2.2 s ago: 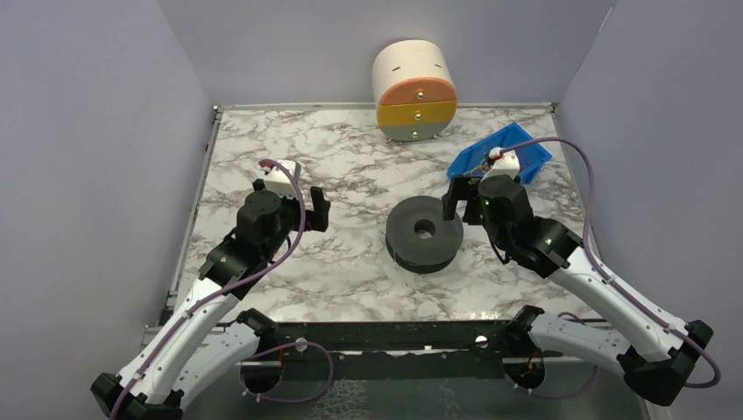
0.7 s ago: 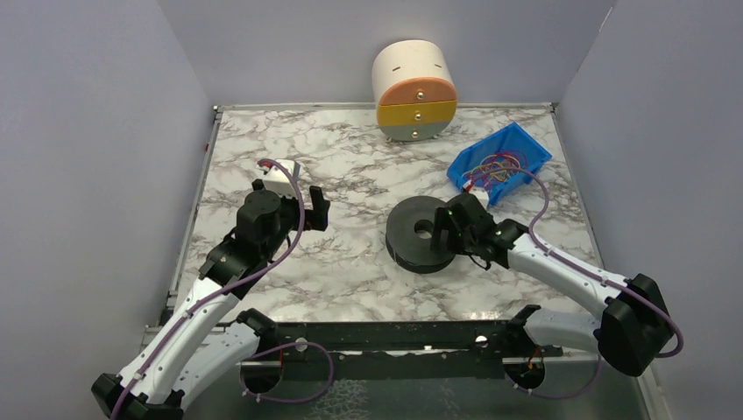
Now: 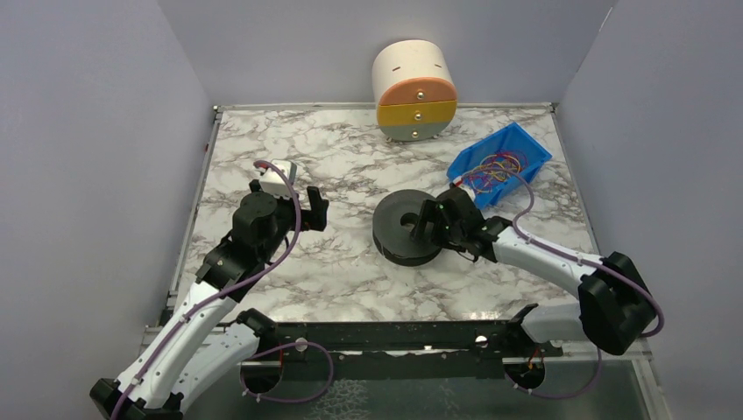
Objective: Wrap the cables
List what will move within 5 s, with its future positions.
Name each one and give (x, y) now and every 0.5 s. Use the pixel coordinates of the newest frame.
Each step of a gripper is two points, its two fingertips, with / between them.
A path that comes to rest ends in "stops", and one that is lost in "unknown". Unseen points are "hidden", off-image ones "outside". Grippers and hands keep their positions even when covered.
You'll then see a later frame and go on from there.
black spool: (410, 227) (377, 214) (349, 207) (340, 204) stops
blue plastic bin: (499, 164) (499, 164) (499, 164) (499, 164) (499, 164) (499, 164) (499, 164) (498, 164) (487, 168) (469, 176) (451, 183)
thin red cable: (497, 171) (497, 171) (497, 171) (497, 171) (497, 171) (497, 171) (497, 171) (494, 171) (482, 173) (465, 178) (448, 186)
bundle of yellow and coloured cables: (493, 173) (493, 173) (493, 173) (493, 173) (493, 173) (493, 173) (493, 173) (491, 174) (480, 176) (463, 182) (447, 189)
robot's right gripper: (412, 234)/(441, 241) (384, 219)/(410, 222) (346, 213)/(373, 214) (359, 204)/(388, 205) (440, 163)/(470, 172) (489, 166)/(515, 179) (495, 178)/(515, 191) (496, 188)/(507, 195) (499, 192)/(501, 193) (490, 200)/(493, 201) (475, 204)/(478, 204)

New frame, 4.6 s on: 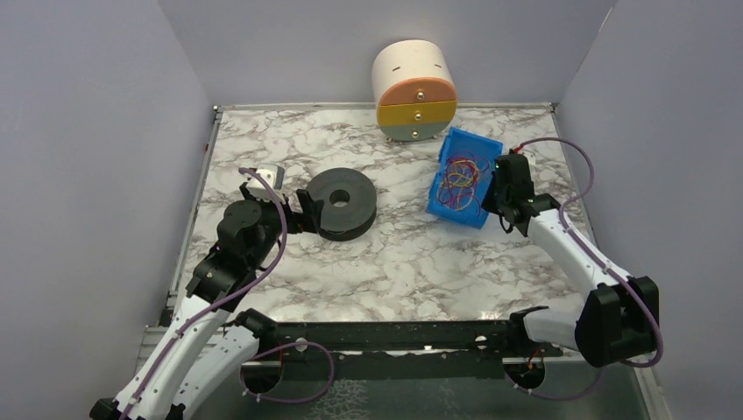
blue plastic bin: (464, 178) (448, 185) (436, 185) (432, 183) stops
thin red cable: (461, 180) (444, 188) (434, 189) (429, 186) (427, 186) (427, 186) (427, 186) (427, 186) (427, 186) (429, 178) (431, 160)
bundle of yellow and coloured cables: (460, 183) (443, 191) (432, 191) (428, 188) stops
robot's right gripper: (486, 200)/(489, 201) (473, 205)/(476, 205) (462, 204)/(465, 205) (443, 194)/(460, 196) (444, 158)/(466, 160) (419, 158)/(436, 158) (420, 170)/(435, 169) (428, 173)/(441, 173) (434, 172)/(434, 172) (442, 149)/(442, 149) (448, 123)/(448, 123)

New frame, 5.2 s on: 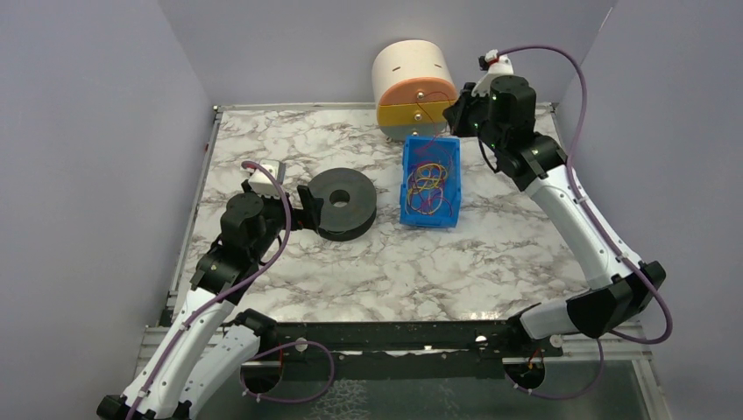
thin red cable: (431, 151) (438, 114) (460, 98) (485, 97) (515, 107) (557, 148) (546, 197) (493, 159) (443, 124) (447, 156) (446, 169)
robot's left gripper: (286, 194)/(321, 198) (291, 194)/(325, 199) (291, 195)/(325, 200) (290, 195)/(324, 200) (289, 194)/(323, 200) (288, 194)/(322, 200) (288, 194)/(323, 200) (288, 194)/(322, 199) (292, 193)/(326, 200) (314, 195)/(344, 209) (353, 204)/(375, 222)
robot's right gripper: (448, 111)/(448, 111) (457, 68)/(457, 68) (516, 0)/(516, 0) outside outside outside outside outside (497, 32)/(497, 32) (490, 82)/(490, 82) (487, 117)/(487, 117)

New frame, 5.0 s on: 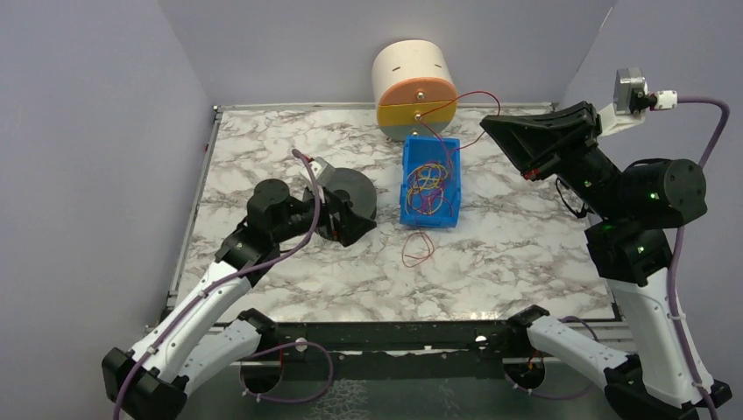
thin red cable: (446, 169) (480, 188) (524, 219) (535, 230) (539, 224) (542, 220) (542, 220) (552, 211) (551, 203) (503, 195) (462, 195)
robot's left gripper: (355, 204)/(376, 222) (402, 225)/(424, 247) (433, 222)/(450, 250) (446, 244)/(456, 275) (435, 293)/(442, 321) (449, 299)/(455, 328) (455, 306)/(458, 317) (446, 302)/(446, 302) (421, 273)/(421, 273) (362, 243)/(362, 243) (313, 209)/(313, 209)
robot's right gripper: (488, 118)/(488, 118) (536, 138)/(536, 138) (602, 162)/(602, 162) (611, 160)/(611, 160) (619, 156)/(619, 156) (619, 155)/(619, 155) (618, 155)/(618, 155) (641, 153)/(641, 153) (671, 135)/(671, 135) (608, 119)/(608, 119) (573, 130)/(573, 130)

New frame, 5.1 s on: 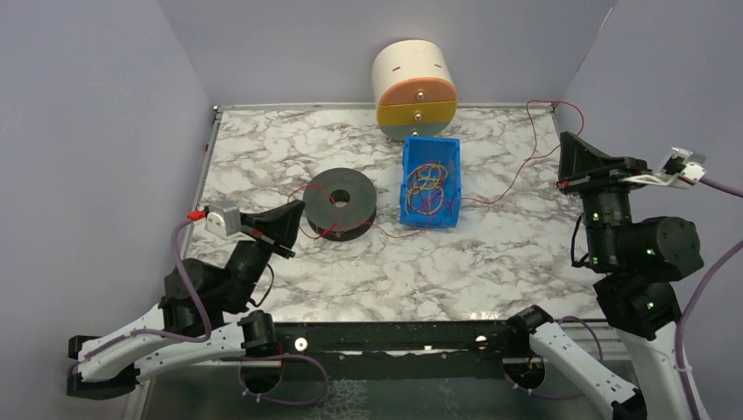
thin red cable: (453, 195) (421, 202) (461, 200) (501, 194) (524, 189) (493, 197) (460, 202) (443, 227) (442, 247) (440, 249) (438, 252)
robot's left gripper: (303, 202)/(303, 202) (268, 190)/(268, 190) (337, 220)/(337, 220) (409, 245)/(409, 245) (429, 241)/(444, 249) (412, 214)/(435, 225) (384, 186)/(412, 204) (379, 185)/(405, 212) (387, 201)/(409, 228) (397, 207)/(410, 228) (407, 226)/(407, 226)
robot's right gripper: (566, 132)/(566, 132) (546, 147)/(546, 147) (567, 132)/(567, 132) (596, 123)/(596, 123) (600, 127)/(600, 127) (552, 120)/(552, 120) (480, 138)/(480, 138) (451, 175)/(451, 175) (441, 206)/(441, 206) (440, 218)/(440, 218) (438, 221)/(438, 221)

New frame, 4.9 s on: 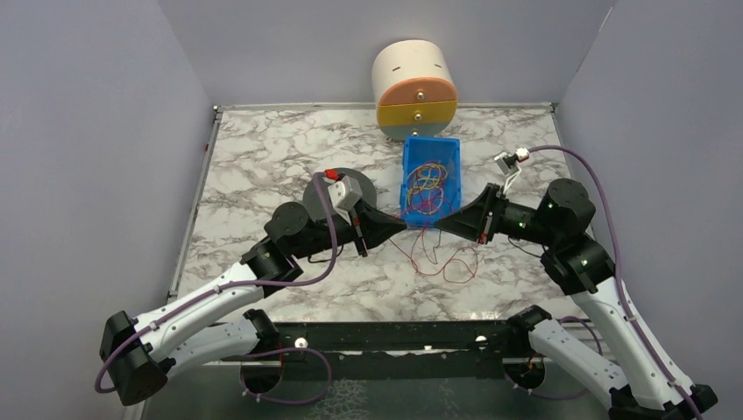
robot's left gripper: (406, 224)/(406, 224) (408, 234)/(408, 234) (411, 247)/(411, 247) (413, 251)/(413, 251) (408, 233)/(413, 251) (370, 201)/(392, 219) (351, 200)/(377, 216) (352, 211)/(372, 231) (347, 209)/(357, 223) (348, 211)/(350, 213) (345, 202)/(345, 202)
robot's right gripper: (437, 222)/(437, 222) (433, 225)/(439, 217) (431, 245)/(432, 235) (428, 248)/(429, 243) (430, 242)/(430, 242) (453, 213)/(453, 213) (466, 207)/(466, 207) (469, 211)/(469, 211) stops

